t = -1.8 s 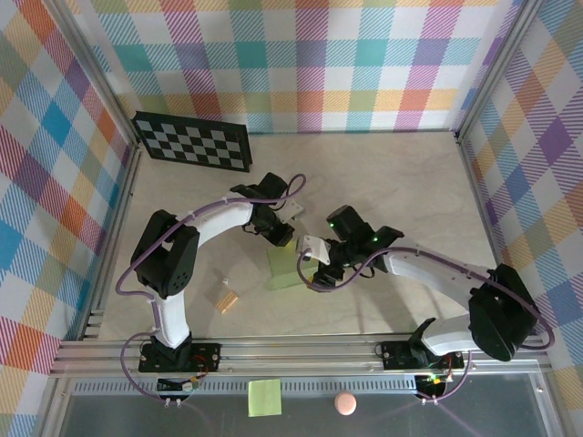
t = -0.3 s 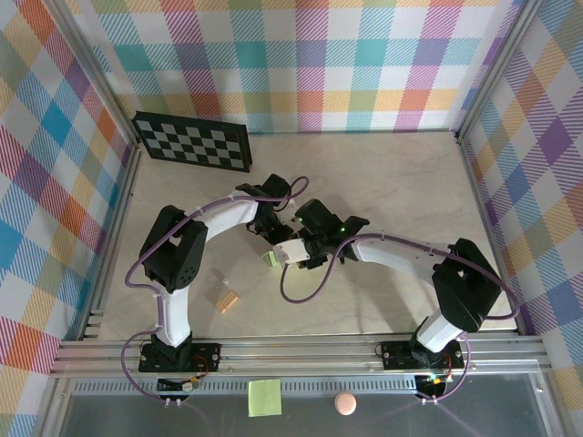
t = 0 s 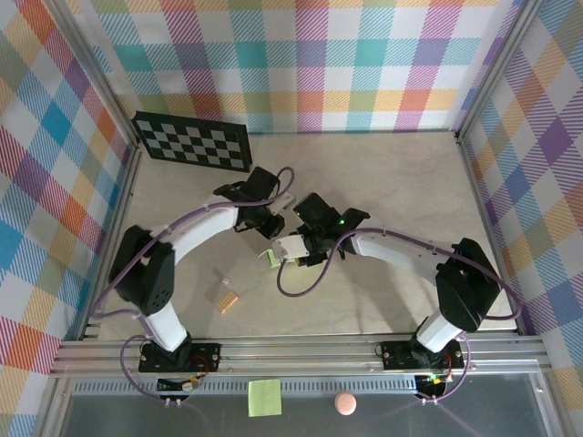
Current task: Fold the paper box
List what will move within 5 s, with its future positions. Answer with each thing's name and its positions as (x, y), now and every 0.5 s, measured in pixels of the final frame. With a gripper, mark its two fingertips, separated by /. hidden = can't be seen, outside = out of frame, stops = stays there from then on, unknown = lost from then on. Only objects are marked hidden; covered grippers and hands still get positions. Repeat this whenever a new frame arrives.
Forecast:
light green paper box: (293, 251) (298, 239) stops
robot's left gripper: (273, 224)/(277, 227) (237, 212)/(252, 215) (250, 224)/(262, 225) (265, 233)/(274, 235) (269, 235)/(275, 235) (272, 234)/(274, 234) (266, 233)/(272, 233) (266, 202)/(278, 209) (291, 201)/(296, 230) (301, 220)/(300, 245) (299, 229)/(297, 244)
robot's right gripper: (299, 257)/(295, 245) (301, 243)/(299, 232) (300, 245)/(299, 228) (309, 231)/(309, 212) (322, 228)/(324, 214) (323, 232)/(324, 223) (323, 233)/(324, 220) (324, 223)/(330, 206) (335, 227)/(345, 210) (341, 227)/(352, 208) (341, 229)/(352, 211)

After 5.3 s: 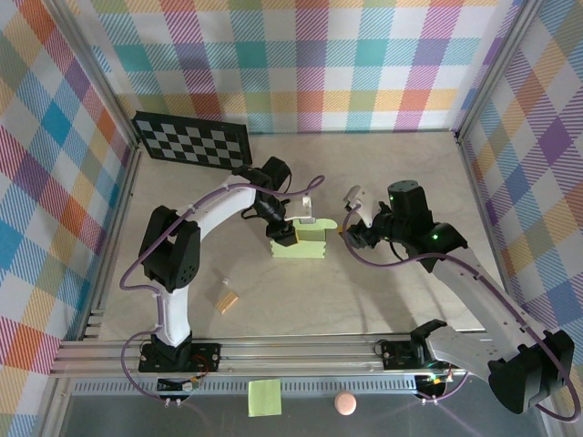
light green paper box: (299, 239) (288, 247) (286, 248) (284, 249) (284, 248) (287, 245) (289, 243) stops
robot's left gripper: (298, 232)/(297, 243) (285, 240)/(285, 250) (282, 242)/(282, 253) (282, 242)/(282, 253) (282, 241)/(283, 251) (286, 237)/(289, 247) (285, 229)/(291, 244) (269, 211)/(285, 227) (252, 218)/(271, 225) (256, 228)/(268, 232) (261, 230)/(264, 231)
robot's right gripper: (342, 228)/(353, 210) (334, 226)/(345, 216) (316, 232)/(325, 224) (312, 231)/(316, 225) (313, 231)/(314, 230) (316, 227)/(317, 227) stops

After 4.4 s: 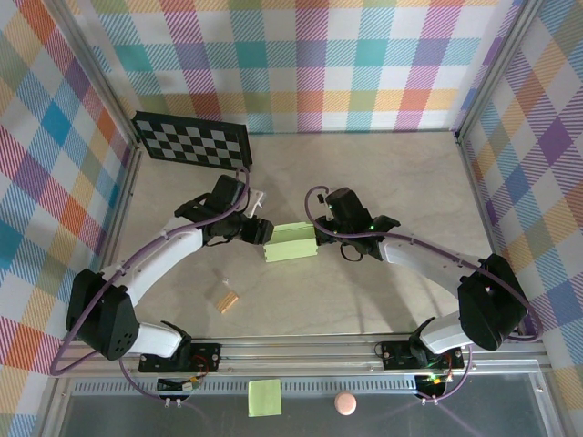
robot's left gripper: (255, 227)/(269, 233) (260, 230)/(265, 231) (260, 229)/(263, 229) (263, 236)/(266, 237) (263, 241)/(267, 242) (252, 226)/(269, 232) (276, 225)/(287, 249) (288, 225)/(292, 250) (289, 231)/(291, 244) stops
robot's right gripper: (319, 226)/(319, 226) (318, 227)/(319, 227) (318, 227)/(318, 227) (319, 227)/(320, 227) (320, 235)/(321, 235) (322, 237)/(322, 237) (322, 238)/(323, 237) (323, 238)/(324, 238) (323, 238)/(324, 238) (321, 239)/(327, 237) (313, 222)/(318, 221)

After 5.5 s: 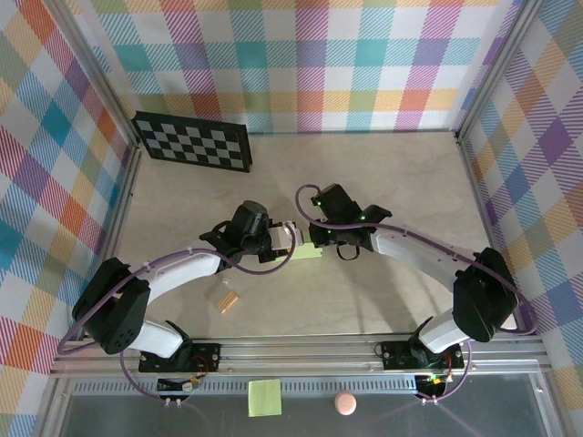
robot's left gripper: (290, 234)/(291, 246) (289, 235)/(291, 247) (285, 227)/(291, 243) (267, 211)/(283, 223) (270, 236)/(274, 237) (271, 239)/(271, 239) (271, 242)/(271, 242) (272, 241)/(272, 241) (263, 237)/(277, 240) (257, 233)/(277, 232) (267, 240)/(284, 237)
robot's right gripper: (316, 233)/(320, 232) (317, 238)/(320, 237) (317, 237)/(319, 237) (317, 237)/(319, 237) (317, 237)/(319, 237) (317, 238)/(319, 237) (318, 238)/(320, 238) (325, 241)/(327, 240) (322, 236)/(327, 235) (311, 234)/(330, 235) (306, 238)/(323, 241)

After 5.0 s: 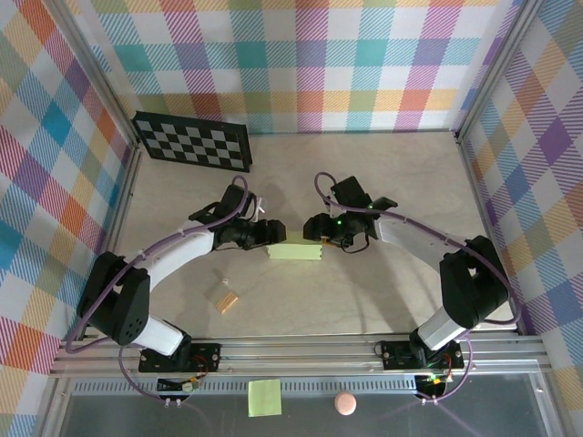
light green paper box: (295, 245) (293, 210) (295, 222) (294, 236) (294, 231) (293, 231) (290, 230) (254, 216) (210, 200) (198, 194) (198, 194)
robot's left gripper: (267, 240)/(285, 237) (267, 205)/(285, 204) (269, 224)/(286, 224) (264, 251)/(281, 250) (259, 239)/(277, 236) (258, 230)/(275, 228) (268, 228)/(277, 227) (232, 216)/(241, 213) (189, 205)/(197, 199) (175, 198)/(184, 190) (165, 198)/(187, 181)
robot's right gripper: (306, 238)/(323, 241) (304, 211)/(320, 211) (304, 231)/(321, 230) (308, 247)/(324, 248) (317, 231)/(331, 232) (312, 231)/(324, 233) (312, 233)/(319, 235) (275, 210)/(282, 211) (230, 194)/(236, 196) (215, 190)/(223, 192) (216, 195)/(240, 196)

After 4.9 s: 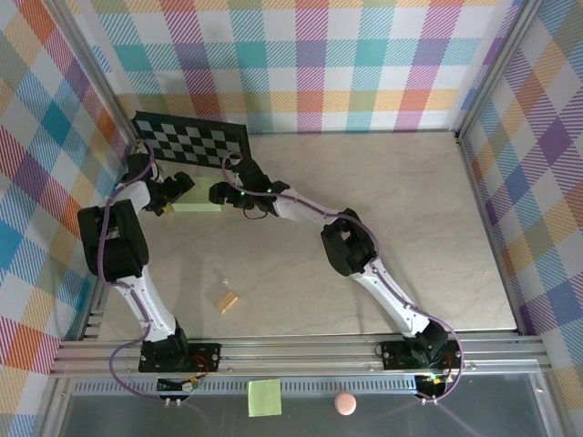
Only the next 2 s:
robot's left gripper: (169, 203)/(189, 187) (161, 197)/(187, 181) (181, 225)/(212, 222) (192, 219)/(222, 221) (190, 216)/(221, 217)
robot's right gripper: (214, 196)/(233, 198) (261, 199)/(287, 190) (370, 219)/(401, 211) (384, 213)/(414, 211) (384, 211)/(413, 208)

